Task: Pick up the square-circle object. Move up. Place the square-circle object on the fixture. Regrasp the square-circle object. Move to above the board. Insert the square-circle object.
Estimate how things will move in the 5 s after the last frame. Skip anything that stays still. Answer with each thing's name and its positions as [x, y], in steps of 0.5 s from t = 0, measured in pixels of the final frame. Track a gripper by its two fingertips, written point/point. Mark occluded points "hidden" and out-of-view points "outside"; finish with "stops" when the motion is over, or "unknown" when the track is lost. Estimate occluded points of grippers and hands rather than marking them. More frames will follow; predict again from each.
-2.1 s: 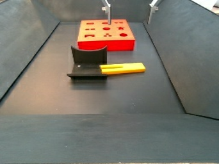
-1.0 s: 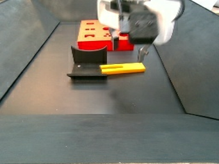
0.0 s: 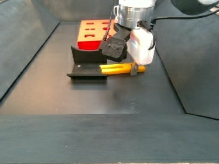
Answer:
yellow two-pronged square-circle object: [123, 68] [122, 68] [122, 68] [124, 68] [125, 65] [127, 54] [128, 42] [130, 23] [123, 11] [111, 10] [101, 12]
gripper: [123, 60]/[133, 73] [126, 62]/[135, 76] [128, 66]/[132, 72] [130, 65]/[134, 71] [130, 64]/[134, 70] [133, 53]/[137, 59] [134, 41]/[139, 46] [137, 23]/[143, 28] [130, 11]/[137, 15] [115, 7]/[125, 10] [101, 6]/[112, 8]

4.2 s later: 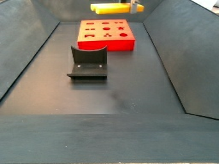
yellow two-pronged square-circle object: [117, 8] [107, 11] [97, 13] [88, 16] [88, 17] [90, 18] [91, 20] [91, 31] [91, 45] [89, 51] [89, 51]
gripper: [124, 9]/[132, 12] [109, 6]/[120, 9] [97, 6]/[108, 9] [86, 12]/[98, 14] [83, 11]/[95, 12] [84, 9]/[96, 9] [84, 9]/[96, 8] [85, 16]/[97, 16] [85, 34]/[96, 34] [78, 39]/[102, 39] [75, 21]/[101, 21]

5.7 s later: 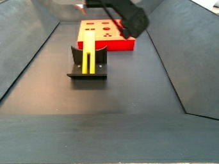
gripper: [86, 10]/[114, 10] [103, 10]/[130, 10] [112, 24]/[136, 27] [114, 31]/[134, 36] [115, 33]/[131, 38] [118, 34]/[127, 38] [120, 36]/[123, 37] [116, 36]/[116, 37] [107, 36]/[106, 37] [100, 36]/[98, 37] [94, 36]/[91, 37]

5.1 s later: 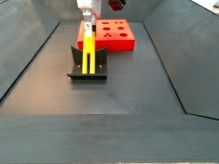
yellow two-pronged square-circle object: [89, 51] [89, 51] [89, 51] [83, 39] [77, 23] [71, 8] hidden hidden hidden hidden hidden
gripper: [93, 36]/[90, 37] [91, 36]/[87, 37] [91, 36]/[87, 37] [84, 28]/[82, 27] [78, 8]/[75, 5] outside outside outside outside outside outside

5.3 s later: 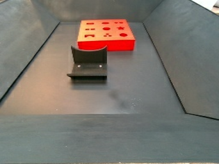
yellow two-pronged square-circle object: hidden hidden [120, 0] [120, 1] [119, 1] [119, 2] [119, 3] [119, 4] [119, 4] [120, 5] [119, 8]

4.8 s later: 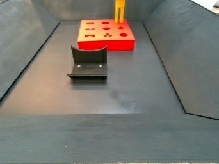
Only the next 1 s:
yellow two-pronged square-circle object: [120, 6] [118, 10] [116, 15]
gripper: outside [118, 1]/[119, 3] [115, 7]/[116, 10]

